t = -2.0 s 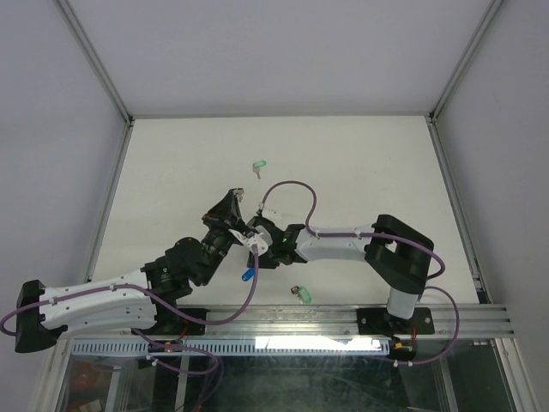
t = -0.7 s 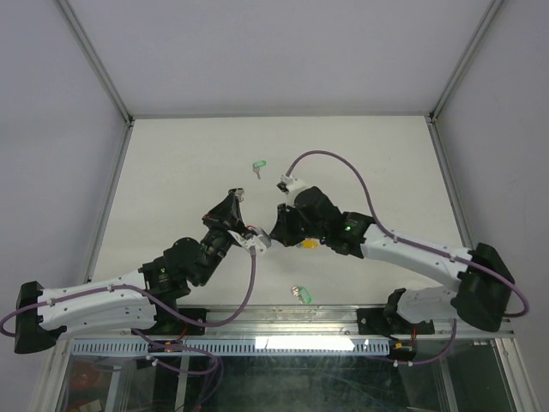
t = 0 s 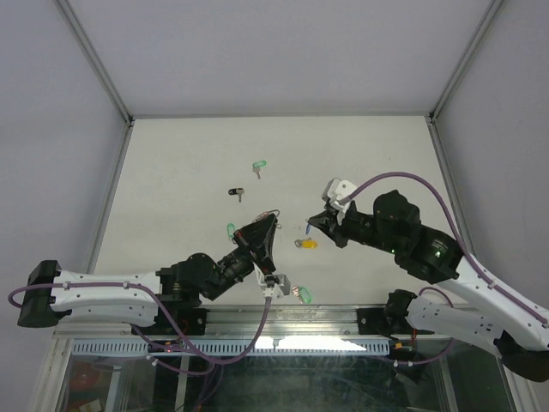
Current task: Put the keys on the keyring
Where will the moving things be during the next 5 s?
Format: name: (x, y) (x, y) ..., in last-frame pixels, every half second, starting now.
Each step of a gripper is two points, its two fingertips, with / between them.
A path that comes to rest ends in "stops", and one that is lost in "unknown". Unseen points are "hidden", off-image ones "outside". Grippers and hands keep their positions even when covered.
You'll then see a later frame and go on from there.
key with blue tag: (308, 227) (314, 238) (305, 243) (301, 244) (298, 249) (299, 254) (300, 256) (300, 249) (298, 242) (295, 247) (292, 250)
large metal keyring: (269, 219) (276, 233) (279, 239) (280, 242) (280, 246) (283, 251) (282, 249) (278, 242) (274, 237) stops
robot's left gripper: (276, 217)/(277, 218) (291, 236)/(291, 237) (295, 243)/(294, 244) (296, 246)/(295, 247) (296, 248)/(295, 249) (297, 250)/(297, 252) (297, 252)/(296, 254) (291, 244)/(291, 245) stops
robot's right gripper: (309, 220)/(309, 220) (313, 231)/(313, 231) (307, 237)/(307, 237) (301, 239)/(301, 239) (296, 248)/(296, 248) (299, 252)/(299, 252) (300, 254)/(300, 254) (301, 246)/(301, 246) (298, 235)/(298, 235) (293, 242)/(293, 242) (292, 249)/(292, 249)

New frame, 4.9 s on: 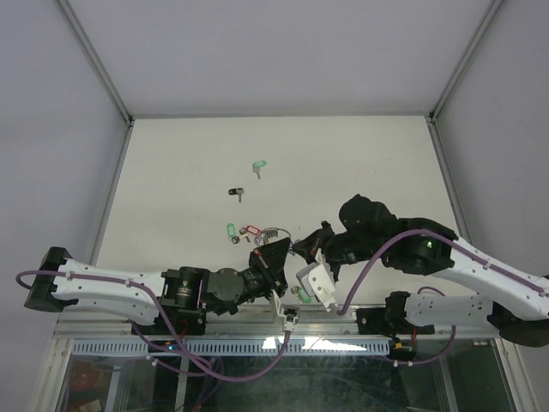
key with blue tag: (293, 250) (292, 251) (292, 254) (294, 257) (294, 257) (295, 254) (292, 248) (283, 248) (277, 251) stops
robot's left gripper: (290, 242)/(289, 243) (289, 242)/(289, 243) (289, 242)/(289, 243) (289, 242)/(289, 243) (288, 239)/(288, 240) (288, 235)/(288, 236) (286, 229)/(287, 231) (281, 229)/(283, 231) (279, 231)/(280, 233) stops
robot's right gripper: (292, 248)/(292, 248) (292, 250)/(292, 250) (293, 254)/(293, 254) (296, 260)/(296, 260) (295, 263)/(295, 262) (297, 260)/(296, 247) (288, 225)/(295, 213) (288, 215)/(298, 210) (275, 223)/(281, 220) (273, 232)/(278, 229) (271, 232)/(274, 230)

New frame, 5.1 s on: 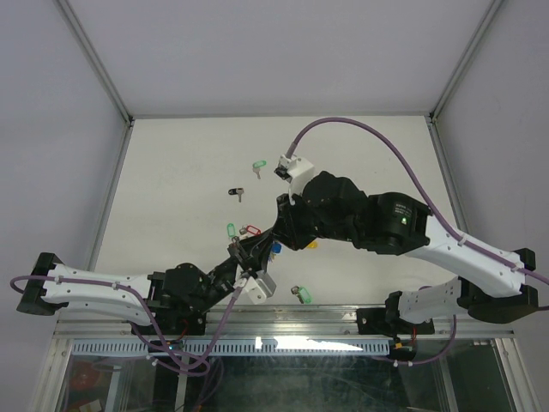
key with blue tag: (275, 250) (277, 248) (280, 235) (274, 227) (278, 229) (279, 231) (273, 237) (274, 241) stops
large metal keyring: (269, 237) (270, 236) (271, 232) (273, 228) (270, 218) (271, 218) (272, 220) (271, 224) (273, 222) stops
robot's left gripper: (276, 231)/(278, 233) (273, 225)/(280, 235) (266, 219)/(276, 231) (264, 221)/(268, 226) (263, 221)/(264, 222) (263, 221)/(264, 222) (269, 223)/(270, 224) stops
robot's right gripper: (271, 232)/(272, 231) (272, 230)/(272, 230) (277, 217)/(277, 217) (282, 212)/(282, 212) (282, 211)/(282, 211) (281, 213)/(281, 213) (269, 223)/(269, 222) (272, 220)/(280, 208) (289, 221)/(297, 205) (279, 214)/(286, 200) (280, 203)/(281, 203)

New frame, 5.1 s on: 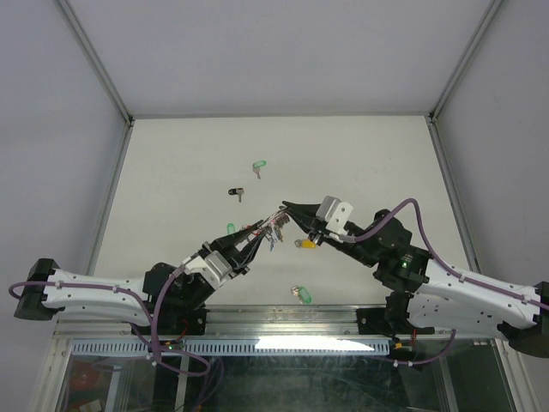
key with blue tag: (271, 242) (275, 235) (276, 239) (276, 240) (281, 236) (286, 231) (284, 240) (281, 246) (279, 243) stops
large metal keyring: (274, 219) (277, 207) (279, 210) (280, 214) (283, 216) (287, 218) stops
robot's left gripper: (264, 221)/(269, 226) (253, 215)/(265, 228) (269, 217)/(281, 231) (268, 216)/(279, 227) (267, 215)/(277, 226) (269, 213)/(281, 225) (282, 223)/(283, 225) (280, 222)/(282, 223) stops
robot's right gripper: (281, 202)/(281, 202) (292, 189)/(292, 189) (288, 199)/(289, 199) (285, 208)/(285, 208) (295, 203)/(295, 203) (298, 211)/(298, 211) (292, 219)/(292, 219) (296, 217)/(299, 209) (304, 226)/(306, 220) (301, 222)/(303, 219) (302, 218)/(304, 216)

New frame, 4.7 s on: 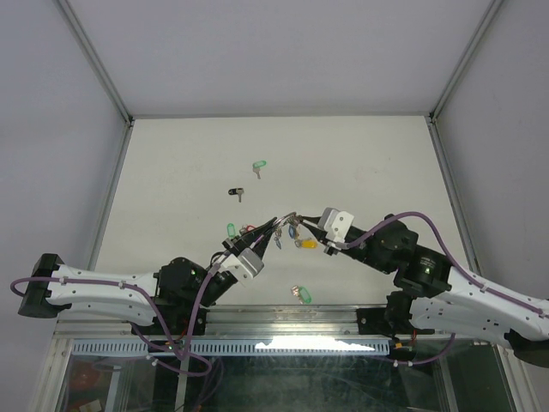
robot's left gripper: (279, 219)/(280, 220) (279, 219)/(280, 220) (278, 219)/(280, 220) (278, 219)/(280, 220) (278, 218)/(279, 219) (278, 219)/(280, 220) (279, 219)/(280, 221) (278, 216)/(280, 218) (277, 215)/(282, 220) (279, 212)/(291, 225) (289, 210)/(296, 218)
robot's right gripper: (301, 220)/(302, 217) (303, 217)/(304, 215) (300, 218)/(302, 214) (297, 216)/(299, 212) (297, 213)/(297, 213) (303, 211)/(303, 211) (305, 206)/(305, 206) (302, 198)/(302, 198) (306, 198)/(306, 198) (307, 202)/(307, 202) (303, 204)/(303, 204)

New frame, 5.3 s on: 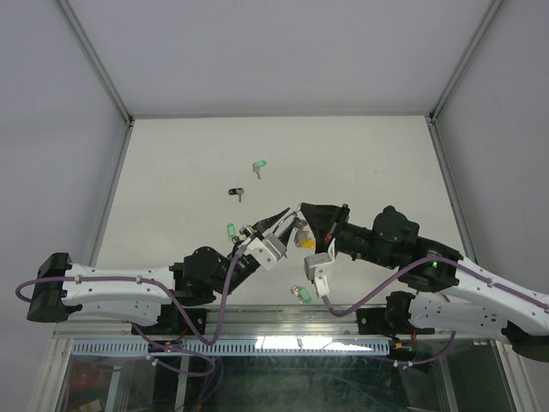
large metal keyring: (291, 221) (290, 221) (290, 223) (290, 224) (290, 225) (290, 225) (289, 223) (287, 220) (284, 215) stops
robot's left gripper: (291, 209)/(298, 217) (295, 212)/(299, 218) (295, 213)/(301, 219) (294, 211)/(299, 216) (295, 210)/(299, 215) (293, 208)/(299, 215) (294, 210)/(298, 214) (293, 210)/(295, 212) (289, 205)/(291, 207) (286, 203)/(288, 205) (285, 201)/(287, 203)
robot's right gripper: (300, 207)/(300, 207) (299, 206)/(299, 206) (300, 209)/(300, 209) (299, 209)/(299, 209) (298, 212)/(298, 212) (298, 212)/(298, 212) (297, 208)/(297, 208) (295, 209)/(295, 209) (305, 209)/(304, 198) (302, 189)/(316, 175) (296, 178)/(306, 176)

